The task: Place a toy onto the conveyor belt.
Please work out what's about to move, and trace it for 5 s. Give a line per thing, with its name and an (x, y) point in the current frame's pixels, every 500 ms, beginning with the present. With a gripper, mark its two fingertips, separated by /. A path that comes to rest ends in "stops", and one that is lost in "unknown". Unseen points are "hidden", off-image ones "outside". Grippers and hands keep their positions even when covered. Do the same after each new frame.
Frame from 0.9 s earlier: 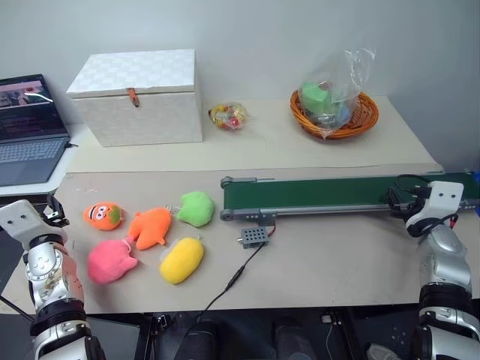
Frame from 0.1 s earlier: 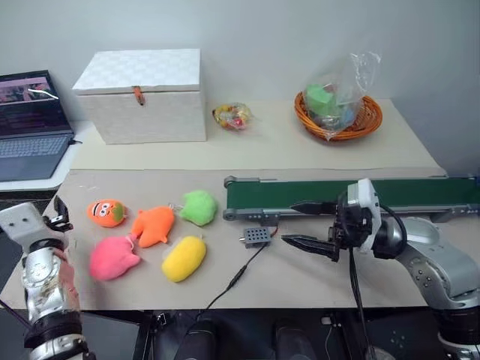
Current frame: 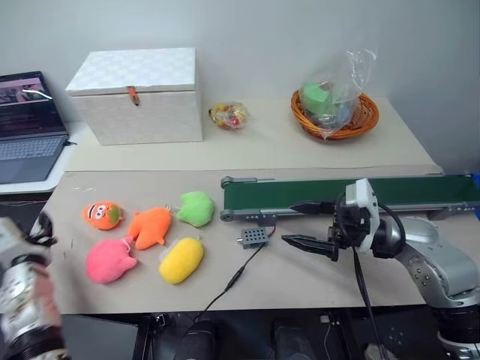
pink plush toy: (111, 259) (114, 256) (113, 255) (116, 255) (121, 238) (115, 241) (111, 243) (114, 236) (148, 199) (212, 163) (244, 168)
plain orange plush toy: (152, 227) (152, 227) (152, 227) (152, 227) (159, 218) stops
left gripper: (43, 211)/(46, 220) (89, 252)/(86, 263) (90, 269)/(88, 278) (104, 266)/(103, 277) (134, 238)/(131, 255) (120, 243)/(120, 259) (109, 246)/(111, 261) (112, 243)/(113, 249) (143, 203)/(142, 209) (206, 164)/(203, 171) (239, 168)/(235, 173)
right gripper: (289, 207)/(281, 237) (290, 213)/(281, 242) (292, 213)/(283, 241) (293, 211)/(283, 238) (293, 209)/(283, 235) (294, 206)/(283, 232) (297, 203)/(285, 228) (297, 202)/(285, 227) (295, 206)/(283, 229) (297, 207)/(283, 229) (304, 202)/(289, 223)

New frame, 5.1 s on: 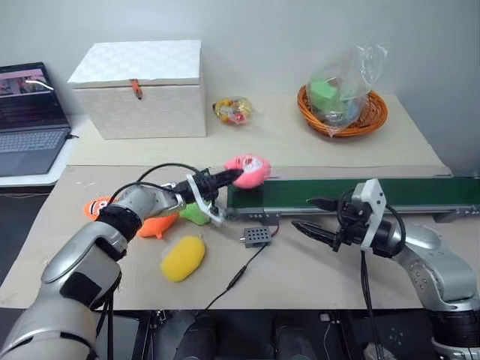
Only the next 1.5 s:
pink plush toy: (248, 171) (252, 186) (289, 186) (323, 184)
left gripper: (244, 170)/(240, 175) (241, 183)/(238, 191) (199, 166)/(204, 184) (215, 197)/(218, 214)

